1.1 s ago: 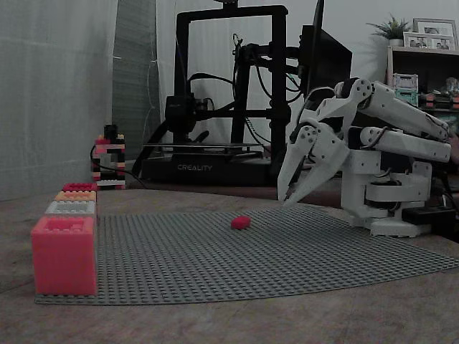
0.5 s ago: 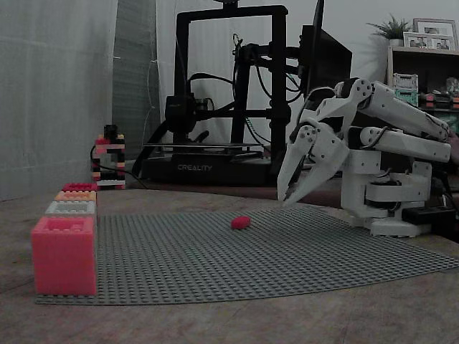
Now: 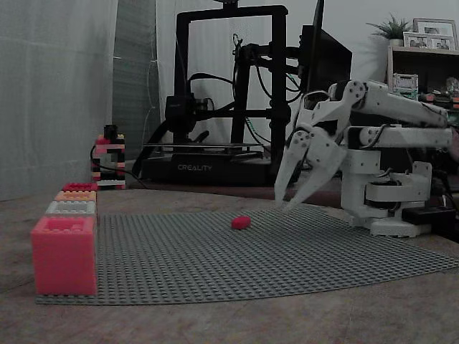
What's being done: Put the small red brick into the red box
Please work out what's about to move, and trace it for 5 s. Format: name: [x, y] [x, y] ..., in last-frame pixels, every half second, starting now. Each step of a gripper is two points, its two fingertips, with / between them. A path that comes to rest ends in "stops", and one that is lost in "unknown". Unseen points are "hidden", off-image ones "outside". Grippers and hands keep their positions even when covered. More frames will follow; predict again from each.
small red brick: [241, 223] [241, 223] [241, 223] [241, 223] [241, 223] [240, 222] [235, 217] [154, 180] [99, 164] [83, 169] hidden
gripper: [282, 211]/[281, 210] [252, 192]/[238, 184] [255, 204]/[232, 200] [254, 212]/[230, 210] [256, 221]/[233, 221] [252, 226]/[233, 226] [240, 220]/[232, 219] [148, 183]/[142, 179] [98, 168]/[93, 162] [84, 176]/[79, 170] [82, 180]/[76, 172]

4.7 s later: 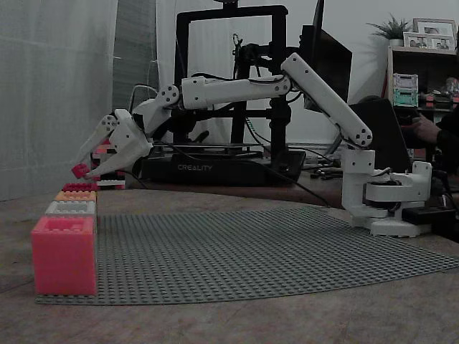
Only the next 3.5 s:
gripper: [82, 176]/[78, 171] [81, 180]/[74, 170] [98, 162]/[98, 162] [212, 177]/[212, 177] [274, 206]/[274, 206] [283, 206]/[283, 206] stops

